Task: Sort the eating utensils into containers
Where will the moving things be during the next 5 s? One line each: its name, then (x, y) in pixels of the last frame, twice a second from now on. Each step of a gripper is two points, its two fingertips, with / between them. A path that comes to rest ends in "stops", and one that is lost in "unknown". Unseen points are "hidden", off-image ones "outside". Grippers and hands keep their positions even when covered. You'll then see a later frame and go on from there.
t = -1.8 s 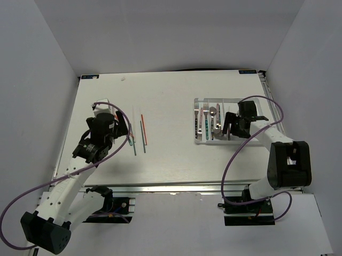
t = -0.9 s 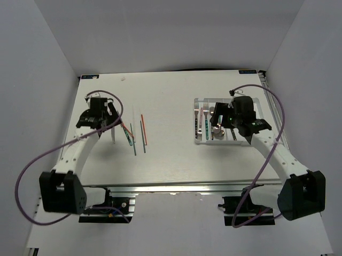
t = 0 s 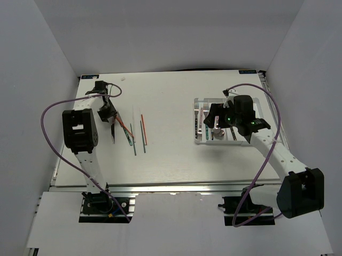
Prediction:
pink-handled knife: (113, 125) (113, 125) (113, 125) (110, 125) (110, 137) (120, 137) (141, 128) (145, 129) (205, 113) (226, 115) (234, 120)
robot's left gripper: (108, 121)/(114, 118) (107, 121)/(114, 118) (106, 121)/(113, 118) (106, 120)/(107, 120) (104, 131)/(106, 130) (111, 127)/(113, 126) (140, 118)/(142, 117) (140, 119)/(143, 118) (105, 118)/(123, 113) (107, 133)/(125, 129) (108, 134)/(126, 130)
robot's right gripper: (204, 121)/(218, 120) (204, 121)/(218, 120) (204, 122)/(218, 121) (205, 121)/(220, 119) (208, 119)/(223, 118) (181, 126)/(192, 123) (145, 130)/(153, 126) (141, 131)/(141, 131) (203, 118)/(203, 118) (232, 117)/(233, 117) (232, 120)/(236, 120)

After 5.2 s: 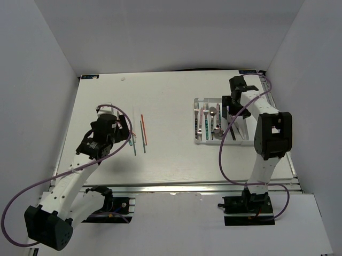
orange chopstick: (125, 126) (125, 126) (125, 126) (125, 126) (124, 126) (124, 126) (129, 126) (135, 127) (140, 124) (185, 121) (249, 119)
robot's left gripper: (108, 134)/(126, 130) (117, 128)/(135, 124) (115, 123)/(127, 116) (114, 124)/(120, 119) (117, 124)/(120, 122) (119, 122)/(120, 122) (121, 122)/(122, 122) (134, 119)/(134, 119) (137, 119)/(138, 119) (110, 121)/(126, 114) (109, 132)/(126, 127)
robot's right gripper: (227, 119)/(243, 118) (208, 103)/(225, 102) (203, 118)/(217, 117) (201, 118)/(214, 116) (200, 119)/(214, 117) (200, 119)/(213, 117) (173, 130)/(183, 126) (137, 129)/(145, 126) (134, 130)/(135, 130) (187, 113)/(187, 113) (254, 119)/(255, 119)

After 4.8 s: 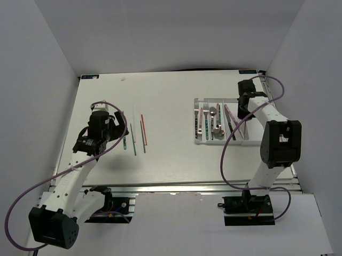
orange chopstick: (245, 118) (256, 120) (254, 125) stops
robot's left gripper: (109, 133)/(126, 127) (109, 132)/(126, 127) (109, 132)/(126, 127) (97, 132)/(114, 124) (97, 133)/(114, 125) (98, 133)/(115, 125) stops
robot's right gripper: (246, 120)/(246, 120) (257, 123)/(257, 123) (247, 113)/(265, 114) (159, 113)/(174, 109) (141, 120)/(149, 117) (143, 122)/(149, 120) (142, 124)/(148, 122) (143, 124)/(148, 123) (143, 124)/(149, 122) (144, 123)/(150, 122) (145, 123)/(150, 121)

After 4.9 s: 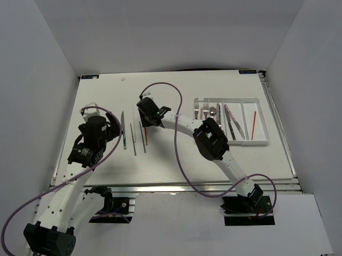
orange chopstick: (145, 130) (147, 129) (151, 128) (154, 127) (169, 139) (187, 131) (237, 118) (252, 114) (256, 118) (256, 123) hidden
robot's right gripper: (145, 123)/(150, 121) (147, 123)/(152, 121) (152, 123)/(153, 122) (153, 122)/(153, 122) (166, 133)/(166, 133) (185, 124)/(185, 124) (239, 109)/(239, 109) (253, 108)/(253, 108) (258, 107)/(258, 107) (256, 115)/(259, 115) (228, 103)/(241, 104)

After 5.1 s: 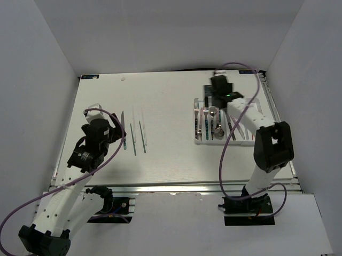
white chopstick: (144, 127) (144, 127) (144, 127) (147, 129) (162, 126) (208, 117) (248, 118) (248, 122) stops
robot's left gripper: (103, 132)/(121, 126) (96, 134)/(114, 125) (95, 134)/(113, 126) (95, 134)/(113, 125) (95, 134)/(112, 125) (96, 134)/(113, 125) (98, 134)/(115, 126) (98, 133)/(116, 125) (98, 133)/(116, 125) (95, 133)/(113, 124) (95, 133)/(113, 124)
robot's right gripper: (210, 102)/(226, 101) (140, 123)/(149, 120) (143, 128)/(147, 125) (144, 130)/(147, 128) (161, 132)/(161, 132) (208, 100)/(208, 100) (252, 122)/(252, 122) (251, 124)/(254, 125) (186, 119)/(203, 116) (139, 138)/(150, 133) (144, 143)/(147, 142)

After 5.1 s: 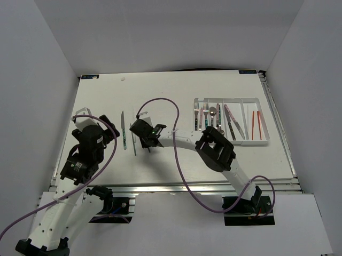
green chopstick: (144, 138) (159, 129) (243, 110) (256, 116) (251, 120) stops
robot's left gripper: (95, 133)/(113, 124) (95, 133)/(113, 124) (95, 133)/(113, 124) (96, 133)/(114, 124) (96, 133)/(114, 124) (99, 133)/(117, 125) (120, 143)/(135, 138) (127, 149)/(135, 146) (129, 149)/(134, 148) (132, 150)/(132, 150) (132, 147)/(133, 147)
robot's right gripper: (147, 143)/(147, 143) (163, 134)/(163, 134) (247, 114)/(247, 114) (256, 121)/(256, 121) (248, 118)/(264, 122) (207, 105)/(224, 107) (182, 133)/(197, 133) (188, 142)/(203, 141) (189, 142)/(204, 142) (193, 141)/(207, 140) (189, 143)/(203, 142)

